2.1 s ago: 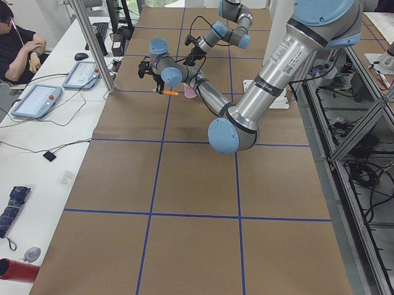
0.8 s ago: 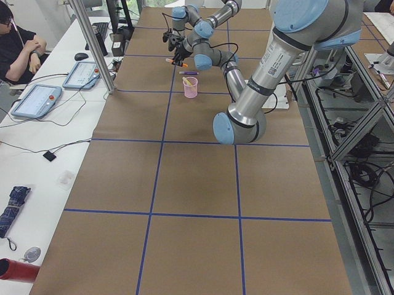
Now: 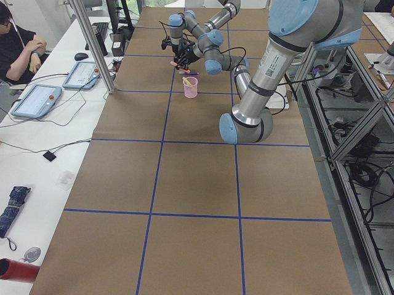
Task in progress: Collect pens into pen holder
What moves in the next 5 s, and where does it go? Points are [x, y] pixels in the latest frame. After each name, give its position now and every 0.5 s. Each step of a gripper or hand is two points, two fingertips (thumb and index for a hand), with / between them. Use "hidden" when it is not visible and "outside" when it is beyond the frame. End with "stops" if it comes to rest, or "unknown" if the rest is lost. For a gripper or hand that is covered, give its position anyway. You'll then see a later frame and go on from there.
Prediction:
orange pen: [180, 67] [179, 70] [177, 73] [176, 76] [179, 76] [183, 80] [187, 83] [190, 86] stops
human hand on the left: [37, 41]/[44, 44] [37, 40]/[44, 44] [37, 40]/[43, 44] [36, 40]/[42, 44] [31, 41]/[37, 46] [30, 44]/[37, 48] [30, 47]/[37, 49] [30, 52]/[37, 54] [33, 70]/[37, 69] outside outside
robot's left gripper: [176, 68]/[176, 65] [174, 69]/[174, 67] [170, 75]/[171, 73] [171, 76]/[172, 73] [174, 76]/[174, 74] [178, 81]/[178, 78] [179, 80]/[179, 76] [180, 83]/[182, 71] [178, 75]/[181, 63] [169, 79]/[173, 67] [165, 86]/[170, 73]
robot's right gripper: [179, 70]/[182, 63] [183, 74]/[185, 67] [184, 75]/[186, 67] [184, 75]/[186, 67] [184, 75]/[186, 67] [184, 75]/[186, 67] [184, 75]/[186, 67] [184, 75]/[186, 67] [183, 76]/[185, 68] stops

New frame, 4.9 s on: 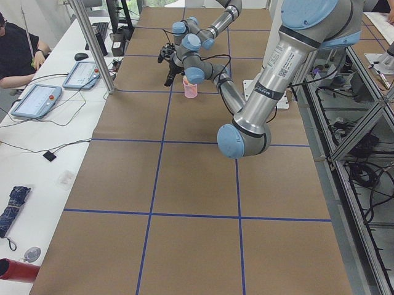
human hand on the right: [34, 63]/[36, 69] [34, 63]/[36, 69] [35, 63]/[37, 69] [35, 63]/[37, 69] [36, 63]/[37, 69] [36, 64]/[38, 69] [37, 63]/[38, 68] [38, 63]/[39, 68] [40, 61]/[40, 66] [41, 59]/[42, 64] [41, 57]/[43, 62]
robot's left gripper: [166, 85]/[170, 73] [165, 86]/[170, 74] [165, 86]/[170, 74] [165, 86]/[170, 74] [165, 86]/[170, 74] [165, 86]/[170, 74] [165, 86]/[170, 74] [165, 87]/[170, 74] [160, 92]/[165, 80] [152, 112]/[159, 100] [148, 127]/[155, 115]
robot's right gripper: [184, 76]/[185, 70] [184, 76]/[185, 71] [184, 76]/[185, 71] [184, 76]/[185, 71] [184, 76]/[185, 72] [184, 76]/[185, 73] [185, 75]/[185, 74] [183, 73]/[183, 71] [176, 62]/[176, 60] [169, 52]/[169, 51] [170, 57]/[170, 56]

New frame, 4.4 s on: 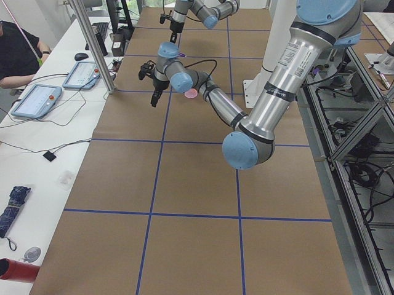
purple pen: [176, 53] [180, 59] [183, 65] [186, 72] [188, 78] [190, 84] stops
human hand on the right: [41, 60]/[42, 65] [41, 57]/[43, 63] [41, 55]/[44, 61] [41, 53]/[44, 59] [42, 52]/[45, 58] [42, 52]/[45, 58] [43, 52]/[46, 57] [44, 52]/[47, 57] [44, 51]/[47, 56] stops
robot's left gripper: [154, 106]/[160, 95] [149, 125]/[156, 113] [148, 130]/[155, 118] [147, 133]/[154, 121] [147, 135]/[154, 123] [147, 137]/[153, 124] [135, 144]/[143, 131] [123, 161]/[134, 147] [115, 188]/[130, 171] [125, 220]/[139, 199] [126, 229]/[141, 209]
robot's right gripper: [170, 53]/[171, 52] [168, 55]/[169, 54] [177, 64]/[177, 63] [181, 70]/[181, 68] [183, 73]/[183, 71] [186, 75]/[185, 68] [183, 63]/[183, 55] [177, 40]/[175, 31] [179, 17]/[177, 11] [187, 11]/[185, 5] [190, 9]/[190, 3]

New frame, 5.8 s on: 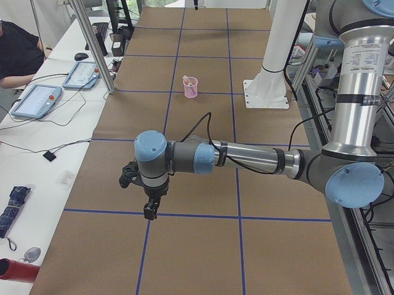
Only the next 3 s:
robot's left gripper: [154, 217]/[163, 196] [158, 215]/[164, 192] [158, 215]/[164, 192] [158, 215]/[164, 192] [161, 217]/[166, 195] stops

